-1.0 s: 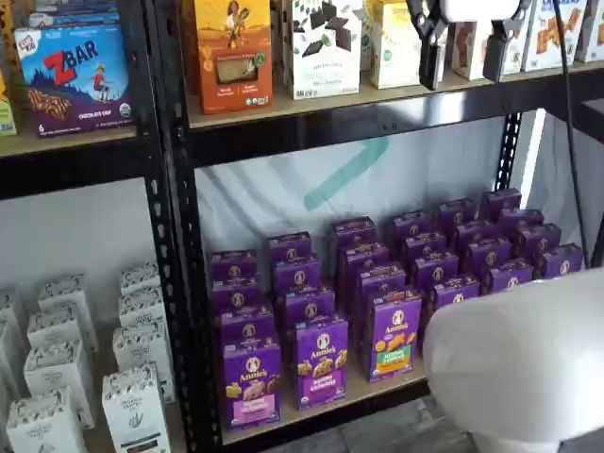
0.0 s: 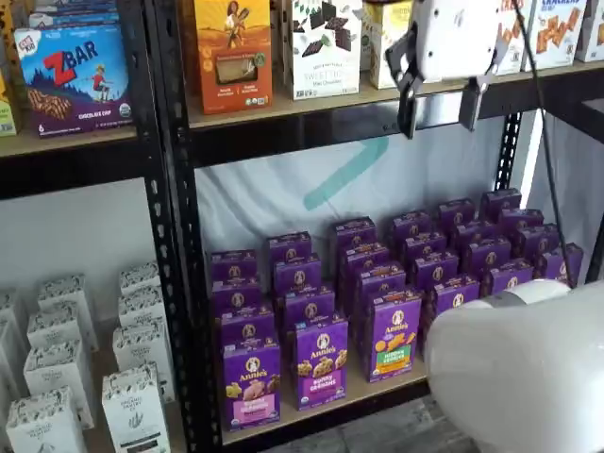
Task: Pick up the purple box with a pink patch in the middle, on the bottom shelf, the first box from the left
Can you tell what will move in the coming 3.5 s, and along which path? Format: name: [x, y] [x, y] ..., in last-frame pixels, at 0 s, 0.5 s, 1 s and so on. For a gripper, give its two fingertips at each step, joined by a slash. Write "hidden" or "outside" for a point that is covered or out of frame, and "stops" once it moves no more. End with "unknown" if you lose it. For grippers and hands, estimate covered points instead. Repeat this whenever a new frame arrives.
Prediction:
black two-finger gripper: [409, 139]/[469, 130] [383, 199]/[441, 191] [358, 239]/[412, 234] [337, 281]/[390, 275] [316, 324]/[369, 316] [295, 366]/[347, 357] [288, 364]/[331, 356] [282, 355]/[321, 349]

